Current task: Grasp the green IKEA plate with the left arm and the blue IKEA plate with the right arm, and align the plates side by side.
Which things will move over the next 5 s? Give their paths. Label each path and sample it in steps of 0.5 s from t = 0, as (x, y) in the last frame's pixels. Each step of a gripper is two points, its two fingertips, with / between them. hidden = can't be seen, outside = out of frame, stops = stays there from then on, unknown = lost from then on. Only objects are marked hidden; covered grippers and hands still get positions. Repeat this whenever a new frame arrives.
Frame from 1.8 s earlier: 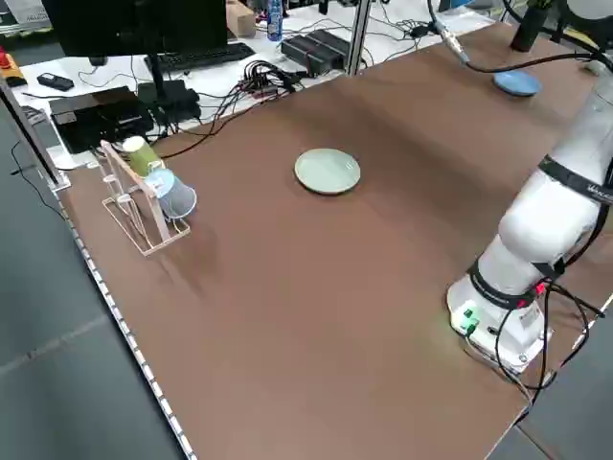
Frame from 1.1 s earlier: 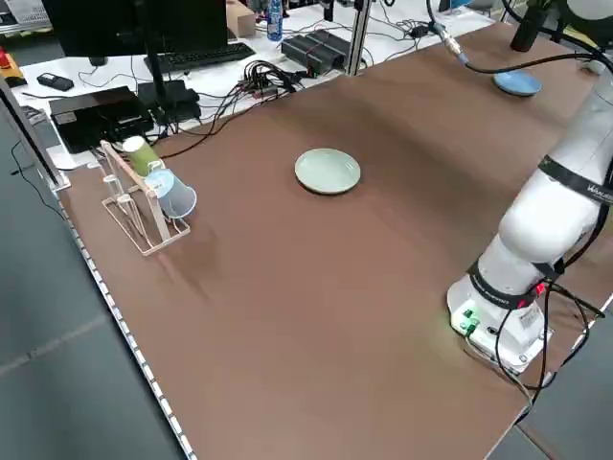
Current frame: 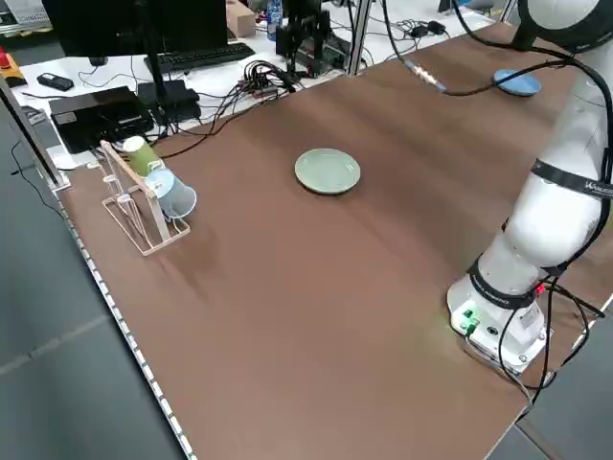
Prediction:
green plate: (328, 171) (328, 171) (328, 171) (328, 171) (328, 171) (328, 171) (328, 171) (329, 171) (332, 169) (337, 167) (341, 165)
blue plate: (516, 82) (516, 82) (516, 82) (516, 82) (513, 84) (510, 85) (502, 88) (494, 90) (486, 93) (478, 97) (469, 100)
robot's left gripper: (318, 58)/(293, 70) (308, 106)/(284, 119) (318, 146)/(295, 159) (322, 162)/(300, 175) (316, 166)/(294, 180) (315, 171)/(294, 184) (316, 170)/(295, 183) (322, 169)/(301, 182) (324, 169)/(303, 181) (331, 168)/(310, 179) (334, 168)/(313, 179)
robot's right gripper: (560, 10)/(554, 6) (545, 45)/(541, 42) (535, 65)/(531, 63) (531, 76)/(527, 73) (526, 82)/(522, 79) (518, 83)/(516, 82) (509, 86)/(507, 84) (503, 89)/(502, 86) (496, 91)/(495, 88) (489, 95)/(487, 91) (480, 98)/(478, 94)

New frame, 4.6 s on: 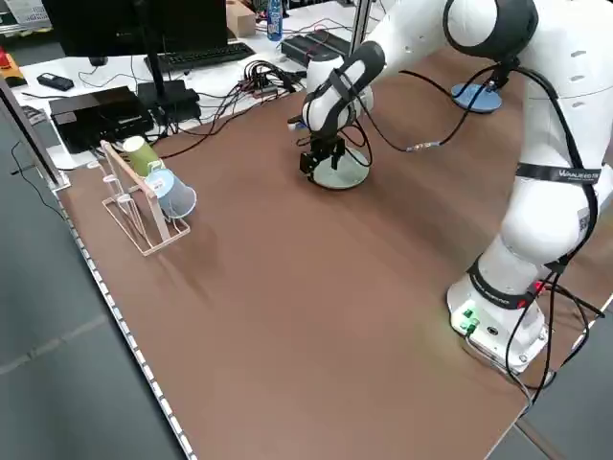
green plate: (338, 167) (342, 165) (345, 163) (348, 162) (351, 160) (353, 157) (358, 151) (361, 145) (362, 142) (363, 139) (364, 135)
blue plate: (476, 98) (467, 100) (458, 103) (450, 106) (447, 106) (443, 107) (434, 109) (427, 110) (423, 111) (420, 112) (417, 112)
robot's left gripper: (332, 168)/(311, 179) (336, 167)/(315, 178) (338, 165)/(318, 177) (342, 166)/(327, 180) (345, 166)/(331, 180) (346, 156)/(335, 171) (342, 144)/(332, 159) (337, 134)/(328, 150) (335, 132)/(326, 148) (339, 128)/(330, 144) (341, 126)/(334, 142)
robot's right gripper: (488, 96)/(487, 92) (478, 99)/(476, 96) (473, 101)/(470, 97) (468, 105)/(466, 101) (462, 107)/(459, 103) (458, 106)/(455, 102) (452, 109)/(449, 104) (448, 110)/(445, 105) (444, 113)/(441, 108) (440, 112)/(437, 107) (435, 115)/(431, 110)

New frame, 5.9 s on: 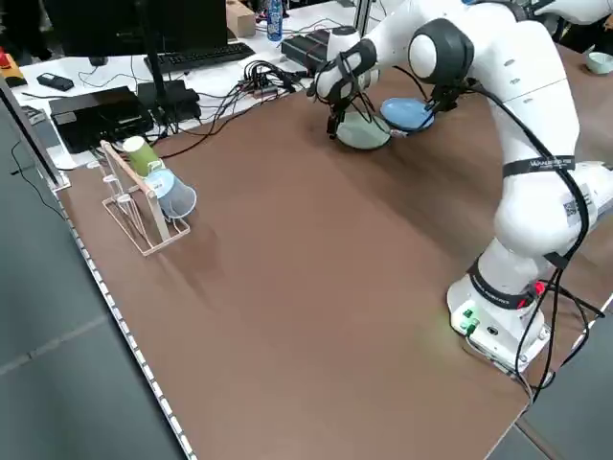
robot's left gripper: (339, 121)/(332, 137) (341, 120)/(335, 136) (341, 120)/(335, 136) (343, 120)/(337, 136) (343, 120)/(337, 136) (348, 107)/(338, 120) (336, 58)/(320, 72) (334, 19)/(312, 32) (343, 5)/(317, 15) (356, 11)/(331, 21) (360, 10)/(332, 18)
robot's right gripper: (429, 116)/(425, 111) (428, 116)/(423, 111) (431, 116)/(422, 104) (432, 113)/(423, 102) (448, 81)/(442, 71) (490, 30)/(483, 30) outside outside outside stops

